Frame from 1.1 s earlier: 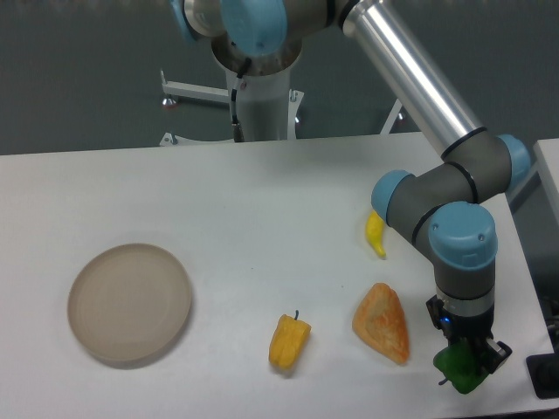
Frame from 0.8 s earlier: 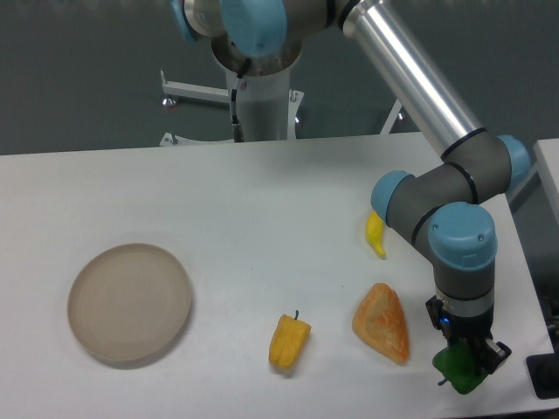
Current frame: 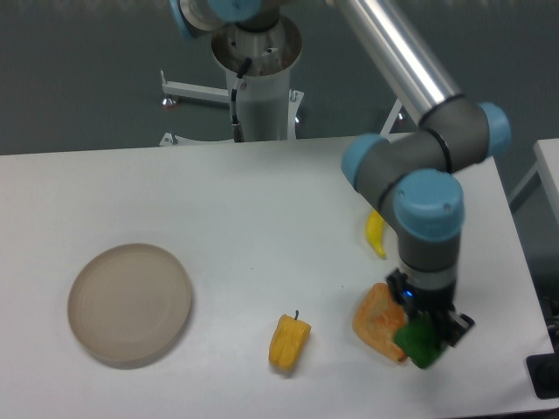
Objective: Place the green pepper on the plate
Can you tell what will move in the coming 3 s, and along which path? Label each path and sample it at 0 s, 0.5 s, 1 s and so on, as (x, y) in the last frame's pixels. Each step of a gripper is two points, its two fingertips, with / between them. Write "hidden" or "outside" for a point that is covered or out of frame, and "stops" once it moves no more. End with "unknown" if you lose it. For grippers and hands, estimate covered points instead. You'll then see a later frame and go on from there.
green bell pepper: (419, 341) (305, 295) (186, 296) (141, 298) (127, 298) stops
gripper: (439, 340)/(425, 329) (322, 288)/(307, 280) (195, 288)/(181, 283) (149, 294)/(134, 288) (139, 294)/(124, 288) (149, 296)/(112, 280) (205, 297)/(159, 281)

